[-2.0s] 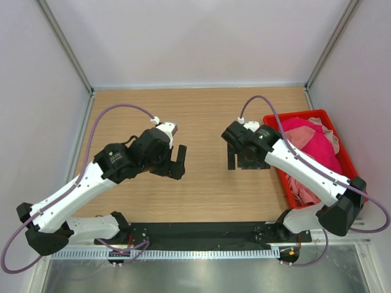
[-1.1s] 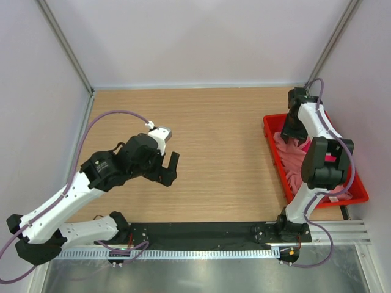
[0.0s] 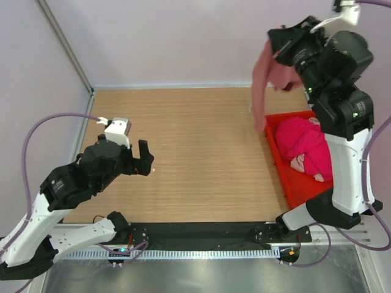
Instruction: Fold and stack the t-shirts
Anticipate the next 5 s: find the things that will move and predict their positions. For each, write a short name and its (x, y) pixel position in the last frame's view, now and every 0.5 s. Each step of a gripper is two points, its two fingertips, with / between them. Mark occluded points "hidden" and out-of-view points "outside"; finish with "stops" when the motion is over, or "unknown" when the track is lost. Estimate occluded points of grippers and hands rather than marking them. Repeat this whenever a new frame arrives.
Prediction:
salmon pink t-shirt: (278, 74) (175, 171) (173, 170) (173, 170) (173, 170) (169, 165) (165, 156) (174, 149) (203, 153) stops
robot's left gripper: (130, 152)/(154, 156) (111, 150)/(137, 150) (141, 155)/(165, 158) (148, 151)/(167, 147) (158, 147)/(174, 144) (167, 145)/(167, 145) (127, 125)/(127, 125) (116, 127)/(126, 124) (131, 142)/(150, 140) (135, 177)/(152, 172) (138, 183)/(153, 174)
robot's right gripper: (270, 31)/(270, 31) (184, 131)/(201, 135) (185, 159)/(201, 161) (198, 184)/(215, 182) (197, 183)/(208, 182) (199, 181)/(199, 181) (211, 142)/(211, 142) (234, 106)/(234, 106) (234, 129)/(247, 129) (224, 179)/(229, 178) (221, 186)/(230, 184)

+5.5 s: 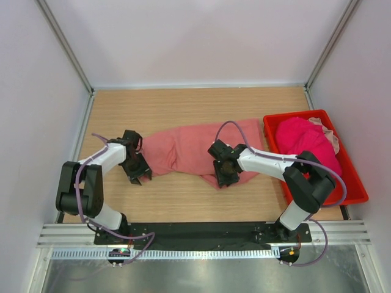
salmon pink t-shirt: (203, 153) (202, 154) (201, 158) (185, 169) (179, 154) (180, 148) stops
robot's left gripper: (143, 184)/(150, 179) (142, 179)/(142, 179) (131, 172)/(131, 172) (121, 161)/(121, 161) (130, 125)/(135, 123) (132, 152)/(139, 148) (142, 163)/(147, 159) (141, 165)/(147, 161) (142, 165)/(149, 161) (147, 163)/(147, 163) (147, 160)/(147, 160)
robot's right gripper: (220, 186)/(227, 185) (222, 185)/(222, 185) (232, 182)/(232, 182) (233, 158)/(233, 158) (221, 119)/(227, 120) (222, 140)/(232, 139) (216, 143)/(226, 143) (217, 147)/(226, 147) (217, 147)/(226, 146) (214, 141)/(223, 141) (214, 136)/(222, 136)

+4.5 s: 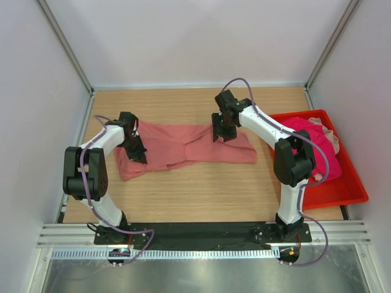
salmon pink t-shirt: (180, 148) (180, 148) (180, 148) (180, 148) (179, 143) (178, 131) (197, 150) (258, 167) (273, 173) stops
robot's left gripper: (147, 163)/(147, 163) (147, 160)/(147, 160) (147, 160)/(147, 160) (142, 147)/(142, 147) (121, 100)/(121, 100) (103, 76)/(103, 76) (18, 96)/(18, 96) (95, 109)/(96, 109) (163, 170)/(171, 164) (220, 161)/(231, 158) (238, 162)/(241, 161)
robot's right gripper: (214, 141)/(223, 141) (214, 136)/(222, 136) (217, 137)/(218, 137) (228, 136)/(228, 136) (256, 114)/(256, 114) (264, 82)/(264, 82) (302, 88)/(302, 88) (302, 109)/(302, 109) (274, 114)/(274, 114) (274, 112)/(274, 112) (276, 117)/(276, 117)

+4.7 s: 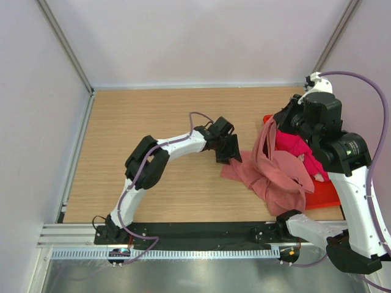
salmon pink t-shirt: (272, 173) (272, 174) (222, 173) (186, 172) (193, 170) (198, 169) (197, 169) (197, 169) (197, 169) (197, 169) (197, 166)
robot's left gripper: (231, 163)/(241, 160) (232, 161)/(232, 161) (177, 142)/(177, 142) (131, 147)/(131, 147) (125, 142)/(125, 142) (162, 142)/(171, 142) (213, 187)/(221, 191) (232, 212)/(241, 216) (227, 213)/(236, 216) (225, 211)/(236, 214) (223, 211)/(223, 211)
robot's right gripper: (276, 114)/(276, 114) (275, 119)/(275, 119) (255, 136)/(255, 136) (255, 137)/(255, 137) (293, 117)/(293, 117) (294, 129)/(294, 129) (285, 139)/(285, 139) (282, 144)/(282, 144) (282, 147)/(282, 147) (281, 147)/(281, 147) (278, 147)/(278, 147)

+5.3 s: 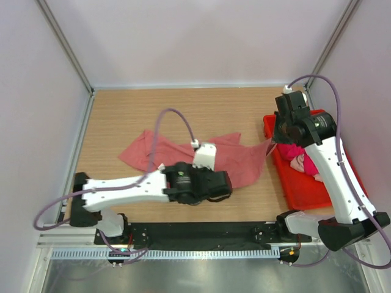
salmon pink t-shirt: (197, 162) (193, 141) (177, 134) (161, 126) (132, 101) (114, 92) (131, 134) (190, 172) (190, 150) (174, 134) (157, 123)
robot's left gripper: (204, 183)/(204, 183) (122, 116)/(122, 116) (22, 55)/(22, 55) (36, 45)/(36, 45) outside (0, 28)/(0, 28) (70, 59)/(70, 59) (182, 123)/(182, 123) (118, 76)/(118, 76) (59, 53)/(59, 53) outside
robot's right gripper: (277, 138)/(277, 138) (275, 80)/(275, 80) (310, 46)/(310, 46) (284, 50)/(284, 50) (258, 44)/(258, 44) (247, 42)/(247, 42) (231, 106)/(231, 106) (257, 135)/(257, 135) (253, 119)/(253, 119) (251, 75)/(251, 75) (287, 47)/(287, 47)

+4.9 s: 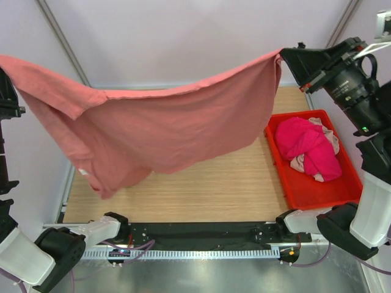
salmon pink t-shirt: (156, 121) (166, 138) (160, 118) (145, 84) (138, 129) (182, 170) (197, 153) (198, 145) (198, 145) (197, 149) (197, 152)
robot's left gripper: (1, 52)/(1, 52) outside (43, 22)/(43, 22) (5, 28)/(5, 28) outside (119, 60)/(119, 60) (151, 93)/(151, 93) (152, 84)/(152, 84) (151, 99)/(151, 99) (148, 108)/(148, 108) (144, 115)/(144, 115)
robot's right gripper: (285, 47)/(285, 47) (290, 53)/(290, 53) (259, 30)/(259, 30) (282, 26)/(282, 26) (308, 42)/(308, 42) (247, 82)/(247, 82) (248, 102)/(248, 102) (246, 89)/(246, 89) (257, 95)/(257, 95) (256, 102)/(256, 102) (259, 105)/(259, 105)

